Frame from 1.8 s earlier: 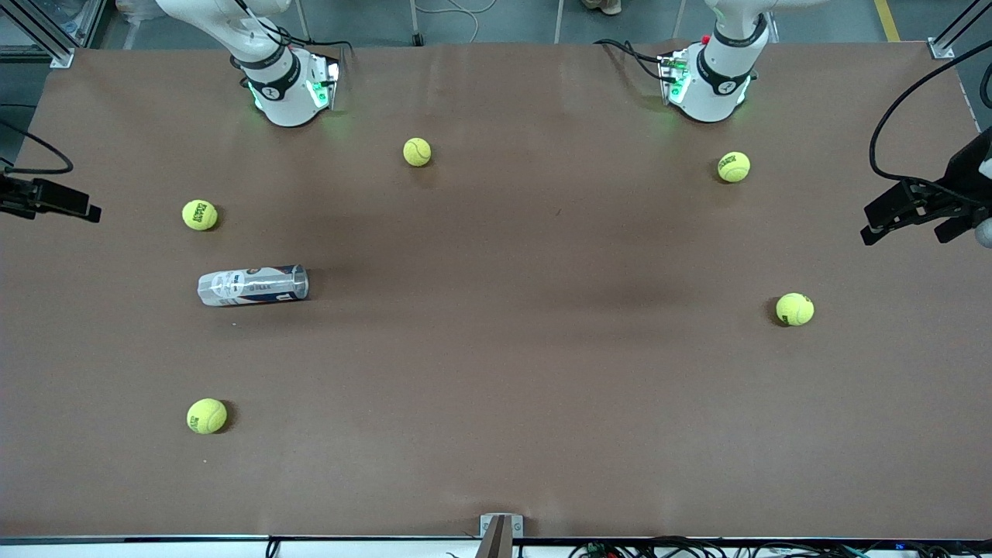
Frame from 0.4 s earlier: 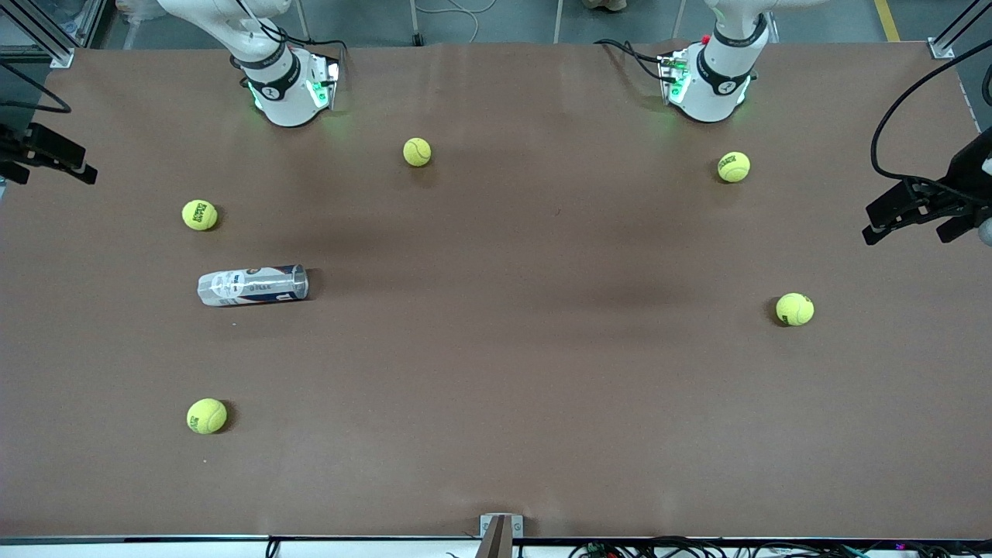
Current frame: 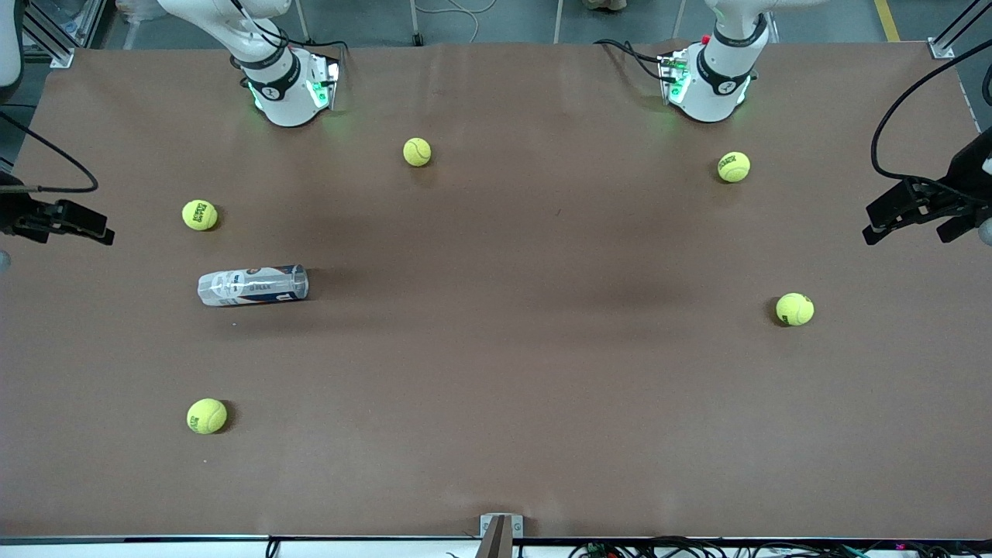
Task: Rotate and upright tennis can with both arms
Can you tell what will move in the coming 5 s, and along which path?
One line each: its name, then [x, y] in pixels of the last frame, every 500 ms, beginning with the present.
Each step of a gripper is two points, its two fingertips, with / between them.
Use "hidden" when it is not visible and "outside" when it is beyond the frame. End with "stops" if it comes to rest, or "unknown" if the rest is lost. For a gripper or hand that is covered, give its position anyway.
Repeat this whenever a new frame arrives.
tennis ball can: [254, 285] [254, 285] [254, 285] [254, 285] [254, 285] [254, 285] [254, 285] [258, 283] [269, 281] [352, 278] [437, 276]
robot's right gripper: [49, 237]/[109, 238] [58, 226]/[98, 260] [122, 236]/[132, 286] [184, 252]/[184, 297] [222, 257]/[219, 298] [231, 261]/[227, 301] [248, 267]/[246, 305] [260, 274]/[259, 301] [271, 270]/[272, 293] [347, 271]/[347, 296] [455, 269]/[456, 293]

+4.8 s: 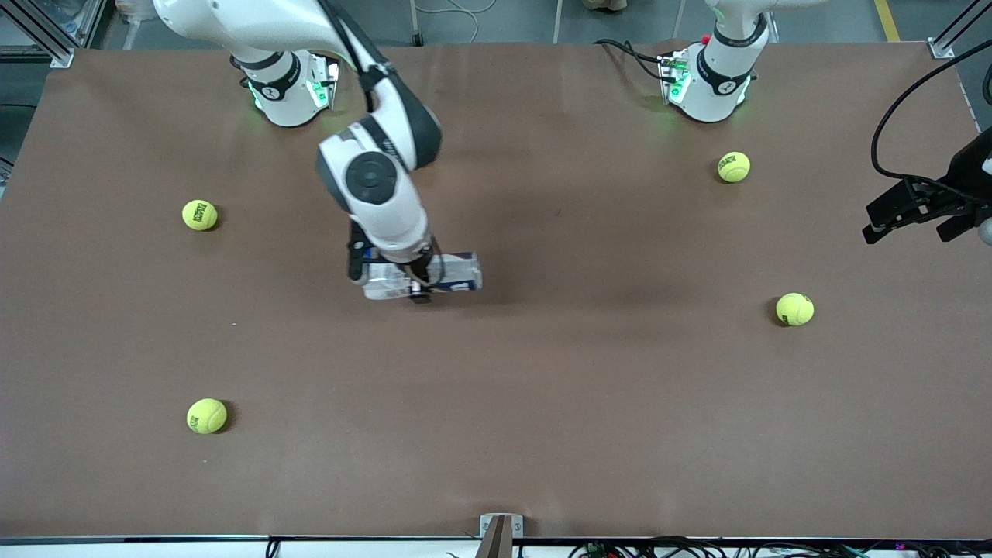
tennis ball can: [422, 276] [469, 276] [516, 277] [552, 278] [551, 280] stops
robot's left gripper: [869, 238]/[938, 236] [869, 238]/[938, 236] [869, 238]/[938, 236] [869, 238]/[938, 236] [862, 238]/[930, 236] [752, 231]/[799, 234] [667, 279]/[694, 277] [620, 293]/[633, 293] [603, 283]/[613, 286] [582, 283]/[594, 286] [573, 285]/[579, 287]
robot's right gripper: [424, 267]/[425, 292] [509, 281]/[509, 305] [552, 272]/[554, 294] [551, 272]/[553, 293] [549, 268]/[551, 302] [548, 253]/[549, 291] [459, 263]/[481, 305] [268, 300]/[312, 328] [140, 308]/[195, 317] [68, 303]/[124, 308] [70, 308]/[127, 311]

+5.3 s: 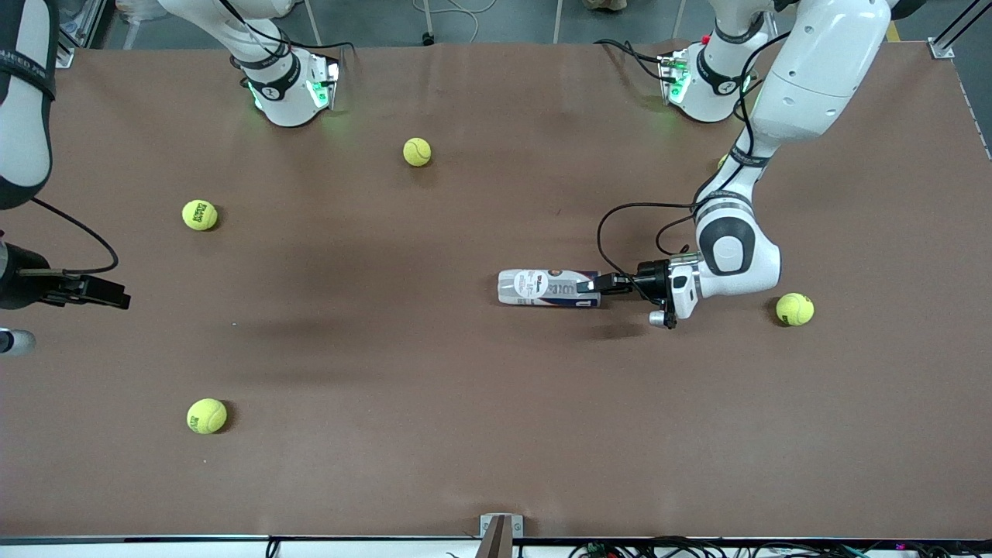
tennis ball can: [549, 288] [577, 291] [602, 291] [592, 268] hidden [512, 221] [518, 227] [523, 231] [533, 229] stops
robot's left gripper: [577, 289]/[579, 290] [602, 297]/[603, 297] [619, 292]/[620, 293] [599, 273]/[601, 273] [534, 236]/[537, 235] [496, 221]/[499, 219] [493, 228]/[498, 226] [479, 233]/[507, 221] [471, 224]/[516, 207] [558, 240]/[610, 221] [725, 263]/[786, 247]
robot's right gripper: [67, 301]/[125, 303] [65, 282]/[125, 283] [64, 238]/[125, 238] [45, 195]/[109, 195] [35, 180]/[100, 180] [45, 178]/[110, 177] [47, 178]/[111, 176] [49, 177]/[112, 175] [48, 177]/[112, 174] [50, 177]/[113, 174] [42, 172]/[107, 169]

